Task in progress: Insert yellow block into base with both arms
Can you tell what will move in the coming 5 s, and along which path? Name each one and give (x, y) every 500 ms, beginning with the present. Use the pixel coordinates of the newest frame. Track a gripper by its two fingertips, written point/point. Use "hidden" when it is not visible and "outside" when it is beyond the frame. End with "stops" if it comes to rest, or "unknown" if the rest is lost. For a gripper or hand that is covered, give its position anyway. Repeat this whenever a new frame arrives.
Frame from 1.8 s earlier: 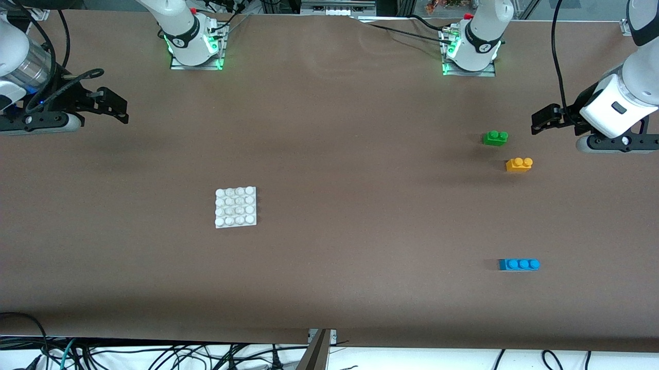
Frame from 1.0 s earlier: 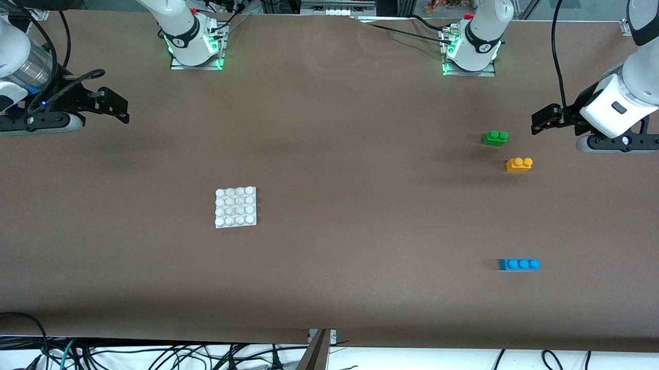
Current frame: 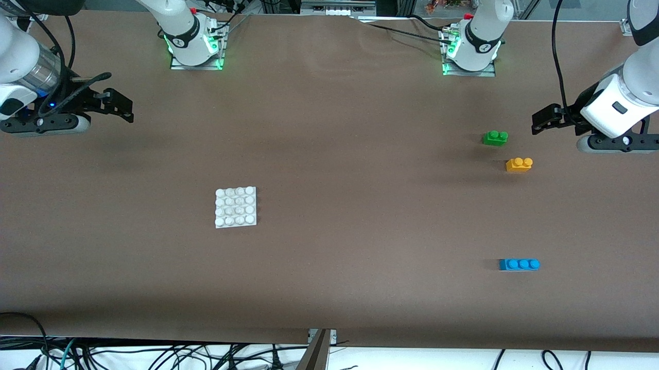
white studded base plate: (236, 207) (236, 207) (236, 207) (236, 207) (236, 207) (236, 207) (236, 207) (236, 207) (237, 206) (251, 204) (281, 199)
left gripper: (133, 122)/(131, 104) (136, 124)/(134, 106) (138, 126)/(137, 108) (141, 126)/(140, 109) (180, 171)/(180, 157) (212, 200)/(213, 188) (232, 214)/(233, 203) (238, 217)/(239, 205) (242, 216)/(243, 205) (249, 214)/(251, 204) (280, 208)/(281, 197)

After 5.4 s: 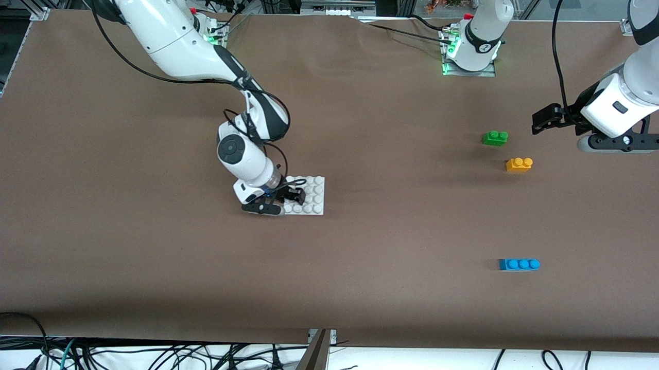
white studded base plate: (304, 195) (327, 195) (339, 195) (351, 194) (358, 193) stops
yellow block: (519, 164) (519, 164) (519, 164) (519, 164) (519, 164) (519, 164) (519, 164) (519, 164) (519, 164) (519, 164) (503, 168)
left gripper: (303, 203)/(304, 192) (325, 203)/(326, 191) (338, 202)/(340, 190) (351, 201)/(353, 190) (335, 197)/(337, 185) (270, 188)/(272, 175) (205, 180)/(207, 165) (172, 165)/(173, 150) (147, 150)/(147, 133) (122, 134)/(120, 116) (121, 133)/(119, 115)
right gripper: (533, 134)/(533, 117) (533, 134)/(533, 117) (533, 134)/(533, 117) (533, 134)/(533, 117) (535, 141)/(535, 126) (538, 163)/(538, 149) (542, 184)/(542, 173) (532, 183)/(532, 172) (519, 176)/(519, 165) (507, 169)/(506, 158) (490, 171)/(490, 159)

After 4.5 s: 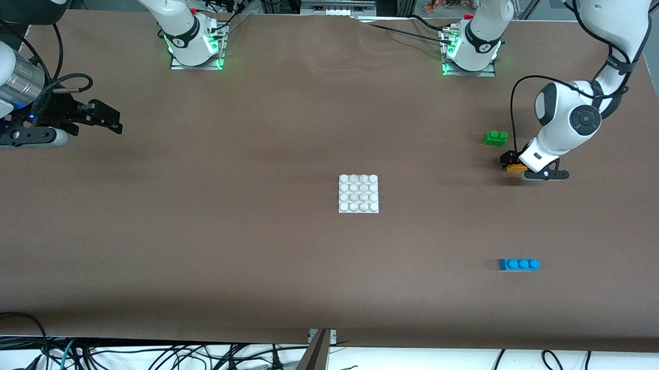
yellow block: (519, 164) (502, 168) (484, 172) (475, 175) hidden hidden hidden hidden hidden hidden (360, 184)
right gripper: (506, 169)/(505, 157) (489, 171)/(489, 159) (473, 173)/(472, 161) (441, 177)/(441, 165) (391, 182)/(391, 171) (348, 187)/(348, 177) (349, 188)/(349, 178) (350, 188)/(350, 178) (350, 188)/(350, 178) (346, 184)/(346, 173) (379, 172)/(379, 160)

